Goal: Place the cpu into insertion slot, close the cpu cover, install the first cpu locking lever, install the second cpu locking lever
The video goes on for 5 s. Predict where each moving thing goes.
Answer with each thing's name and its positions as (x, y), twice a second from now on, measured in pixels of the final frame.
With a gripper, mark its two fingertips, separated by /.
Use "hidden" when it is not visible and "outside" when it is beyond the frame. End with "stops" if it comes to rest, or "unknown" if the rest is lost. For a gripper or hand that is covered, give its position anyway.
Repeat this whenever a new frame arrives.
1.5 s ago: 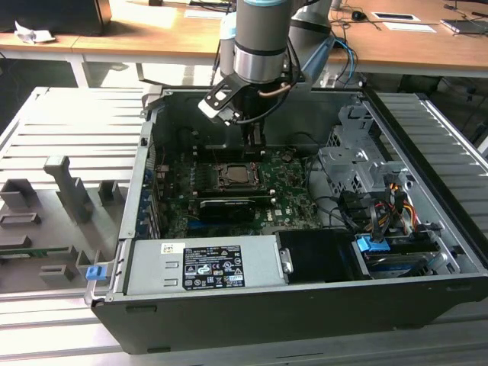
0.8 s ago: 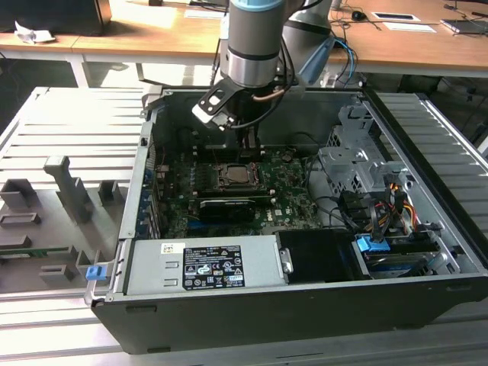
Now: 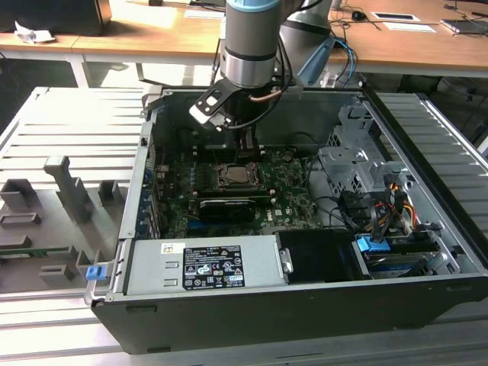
gripper: (241, 165)/(240, 164) (239, 165)/(239, 164) (236, 165)/(236, 165) (236, 156)/(236, 156) stops

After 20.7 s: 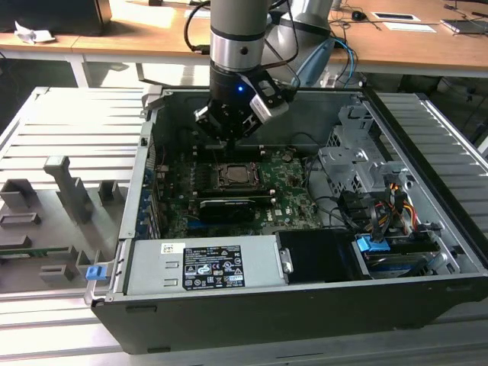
gripper: (229, 156)/(229, 156) (225, 156)/(224, 156) (218, 157)/(217, 157) (213, 157)/(213, 157) (210, 157)/(210, 157) (205, 157)/(204, 157) (204, 155)/(203, 155) (204, 154)/(203, 154) (204, 150)/(203, 150) stops

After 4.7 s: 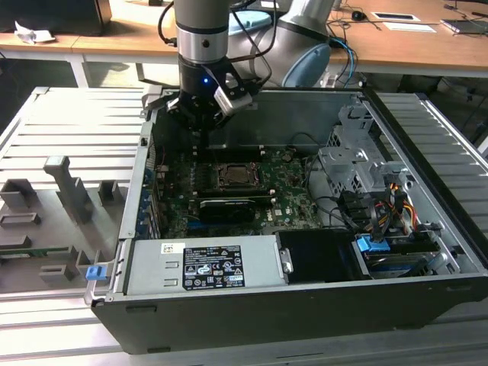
thin metal CPU locking lever: (216, 157) (224, 157) (232, 156) (234, 156) (234, 156) (234, 157) (234, 157) (235, 158) (235, 159) stops
gripper: (204, 146)/(203, 146) (212, 146)/(212, 146) (228, 147)/(227, 147) (235, 145)/(235, 145) (236, 149)/(235, 149) (236, 152)/(236, 152) (237, 153)/(237, 153) (238, 153)/(238, 153) (240, 155)/(240, 155) (243, 160)/(243, 160) (244, 161)/(243, 161)

